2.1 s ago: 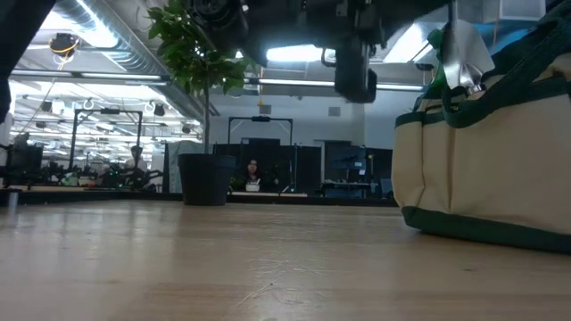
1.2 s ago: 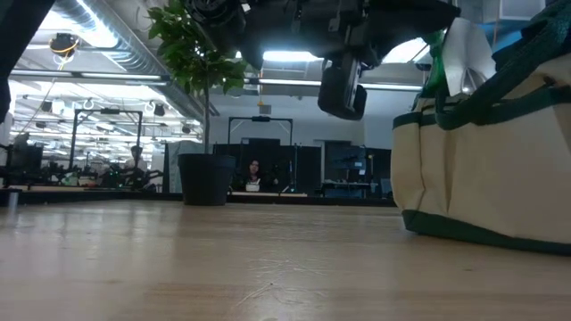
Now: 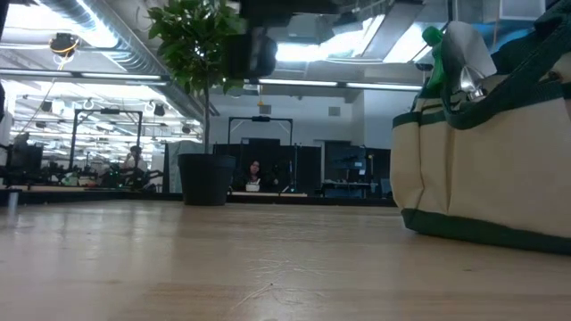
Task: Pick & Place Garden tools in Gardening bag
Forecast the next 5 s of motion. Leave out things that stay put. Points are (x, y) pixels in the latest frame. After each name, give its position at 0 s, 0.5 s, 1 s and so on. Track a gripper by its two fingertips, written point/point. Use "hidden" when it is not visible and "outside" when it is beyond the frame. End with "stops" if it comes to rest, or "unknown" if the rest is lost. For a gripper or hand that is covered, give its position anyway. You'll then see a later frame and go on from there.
left gripper: (339, 10)/(335, 6) (348, 100)/(344, 95) (427, 150)/(428, 144) (418, 170)/(421, 165) (408, 176)/(411, 172) (372, 104)/(374, 99) (360, 56)/(361, 50) (374, 40)/(375, 34) (381, 42)/(383, 36) (376, 52)/(378, 47) (375, 55)/(377, 50)
right gripper: outside outside outside outside (510, 62)/(516, 66) (510, 62)/(516, 66) (510, 62)/(516, 66) (510, 62)/(516, 66) (507, 67)/(516, 70) (501, 74)/(516, 77) (499, 80)/(514, 82)

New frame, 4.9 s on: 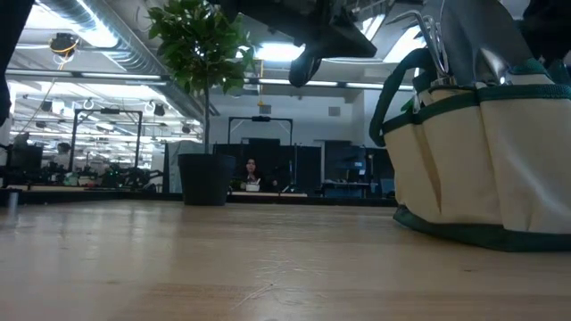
left gripper: (375, 55)/(377, 50) (375, 55)/(377, 50) (375, 55)/(377, 50) (375, 55)/(377, 49) (376, 53)/(378, 48) (376, 51)/(379, 46) (373, 30)/(374, 25) outside (194, 21)/(194, 15) (170, 43)/(169, 38) (160, 69)/(159, 63)
right gripper: (498, 78)/(514, 81) (501, 85)/(512, 87) (498, 89)/(504, 92) stops

